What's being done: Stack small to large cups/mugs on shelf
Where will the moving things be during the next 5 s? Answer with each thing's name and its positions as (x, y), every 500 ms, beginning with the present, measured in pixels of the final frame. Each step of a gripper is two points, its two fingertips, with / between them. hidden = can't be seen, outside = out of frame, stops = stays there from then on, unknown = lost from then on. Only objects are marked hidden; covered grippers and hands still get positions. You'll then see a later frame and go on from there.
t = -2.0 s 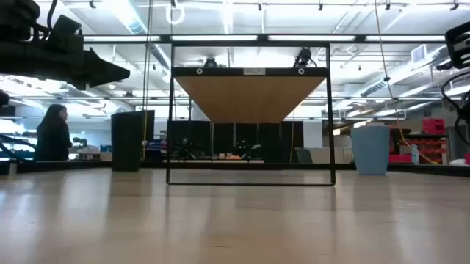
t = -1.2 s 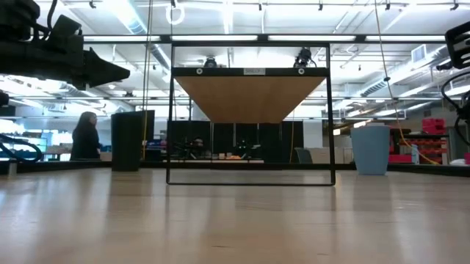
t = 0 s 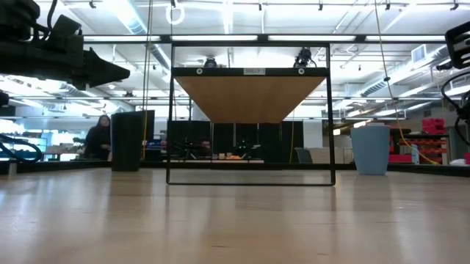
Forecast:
robot's left gripper: (128, 77)/(129, 75) (128, 77)/(129, 75) (128, 77)/(129, 75) (128, 76)/(129, 74) (128, 61)/(128, 55) (123, 43)/(122, 35) (120, 32)/(118, 23) outside outside outside outside

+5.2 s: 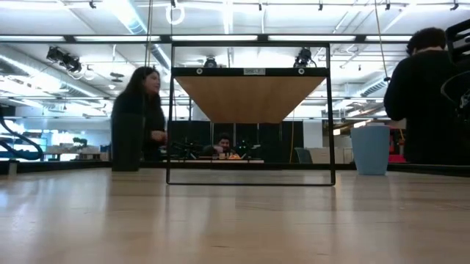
clear glass mug: hidden hidden hidden hidden hidden hidden hidden (54, 53) (109, 68) (133, 96) (138, 116)
robot's left gripper: outside outside outside outside outside outside outside (60, 42)/(60, 42) (102, 56)/(103, 55) (119, 95)/(120, 95) (123, 121)/(123, 121)

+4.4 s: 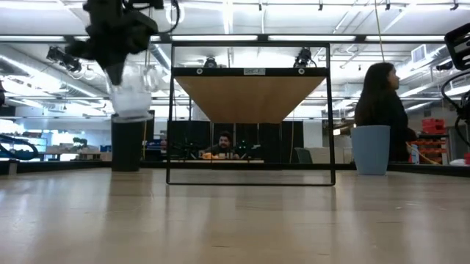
clear glass mug: (132, 92) (137, 112) (141, 133) (136, 143) (117, 146) (104, 150) (107, 150) (110, 150) stops
robot's left gripper: (118, 86)/(118, 86) (123, 117)/(123, 117) (128, 130)/(129, 130) (122, 132)/(123, 132) (105, 126)/(105, 126) (93, 134)/(94, 134) (97, 135)/(100, 135) (97, 129)/(105, 128) (105, 103)/(116, 99) (121, 77)/(132, 71) (133, 69)/(144, 61)

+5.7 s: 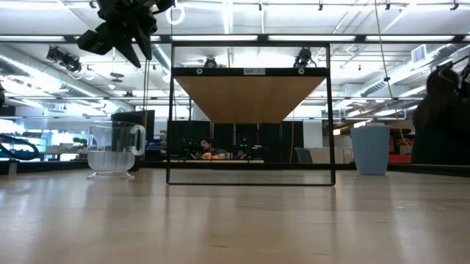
robot's left gripper: (140, 66)/(150, 59) (142, 67)/(151, 60) (145, 67)/(154, 61) (154, 62)/(162, 55) (155, 59)/(163, 52) (155, 59)/(163, 51) (156, 56)/(163, 48) (155, 52)/(162, 44) (155, 52)/(163, 45) (154, 52)/(162, 45) (150, 51)/(157, 44)
robot's right gripper: outside outside outside outside outside outside outside (327, 67)/(330, 70) (367, 96)/(371, 98) (377, 111)/(383, 113) (375, 124)/(383, 125)

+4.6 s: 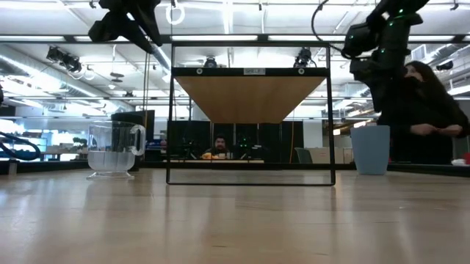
light blue cup: (371, 150) (371, 150) (371, 150) (369, 150) (375, 122) hidden hidden hidden hidden hidden (111, 71)
robot's left gripper: (152, 53)/(160, 45) (150, 51)/(157, 44) (150, 51)/(157, 44) (150, 51)/(157, 44) (150, 51)/(157, 44) (150, 51)/(157, 44) (150, 51)/(157, 44) (134, 58)/(141, 52) (105, 55)/(110, 52) (95, 57)/(100, 54) (95, 57)/(99, 55)
robot's right gripper: (376, 115)/(383, 116) (374, 126)/(382, 127) (374, 136)/(381, 136) (375, 138)/(378, 138) (382, 125)/(382, 125) (388, 20)/(388, 20) outside outside outside (122, 38)/(122, 38) (151, 57)/(151, 57)

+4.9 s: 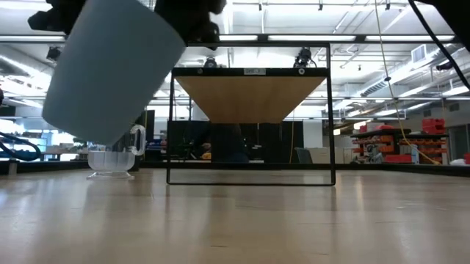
light blue cup: (110, 69) (112, 80) (114, 90) (117, 105) (120, 117) (121, 122) (119, 123) (111, 124) (101, 125) stops
robot's right gripper: (148, 58)/(148, 58) (155, 56)/(155, 56) (146, 67)/(146, 67) (152, 88)/(152, 88) (142, 79)/(145, 82) (139, 76)/(144, 84) (125, 68)/(133, 78) (121, 65)/(129, 76) (119, 63)/(128, 73) (120, 17)/(128, 31) outside

